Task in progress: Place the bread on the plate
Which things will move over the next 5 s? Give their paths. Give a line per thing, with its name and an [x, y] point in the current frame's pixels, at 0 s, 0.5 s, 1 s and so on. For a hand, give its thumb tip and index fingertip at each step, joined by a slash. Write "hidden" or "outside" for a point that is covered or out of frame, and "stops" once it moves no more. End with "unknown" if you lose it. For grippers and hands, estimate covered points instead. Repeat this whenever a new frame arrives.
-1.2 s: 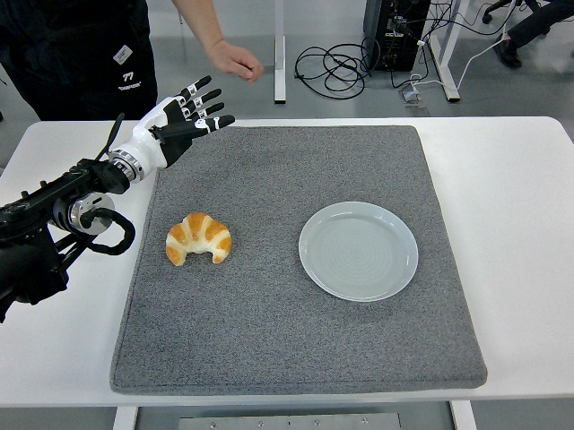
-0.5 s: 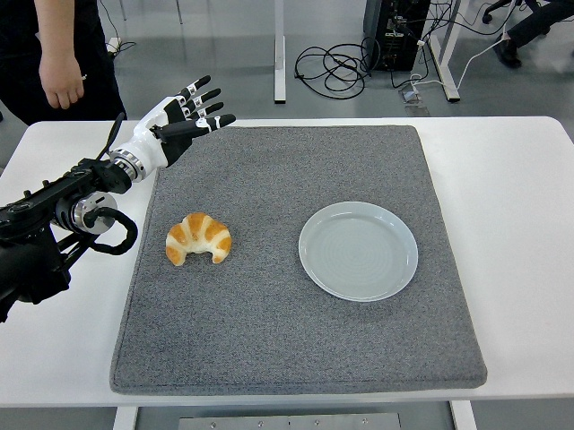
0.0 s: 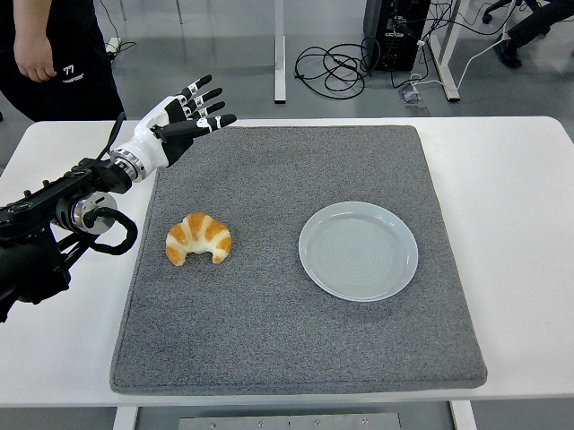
black and white robot hand: [237, 117]/[212, 76] [231, 112]/[207, 70] [225, 93]/[204, 38] [226, 99]/[226, 11] [217, 166]/[257, 76] [182, 230]/[231, 156] [198, 242]/[238, 166] [200, 254]/[235, 180] [204, 261]/[237, 187] [205, 260]/[232, 207] [206, 244]/[226, 211]
human hand: [55, 74]/[48, 80] [94, 81]/[88, 87] [80, 84]/[74, 90] outside outside outside outside [13, 29]/[4, 33] outside [90, 20]/[104, 13] outside

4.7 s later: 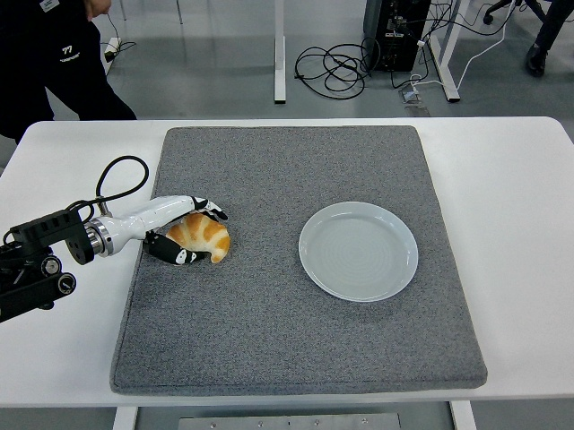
croissant: [196, 237] [198, 218] [207, 183] [246, 152] [326, 169] [365, 190] [345, 221] [340, 232] [339, 235] stops
black and white robot hand: [205, 256]/[227, 219] [207, 234]/[226, 205] [215, 201]/[236, 172] [254, 170]/[279, 141] [330, 187]/[362, 160] [368, 207]/[400, 183] [349, 237]/[377, 212] [343, 249]/[377, 211] [337, 259]/[380, 204] [371, 209]/[406, 131] [343, 132]/[348, 50]
human hand: [90, 20]/[104, 13] outside outside outside outside outside [97, 53]/[106, 54] [87, 51]/[95, 56] [105, 41]/[114, 48] [57, 53]/[64, 62] [63, 50]/[70, 58]

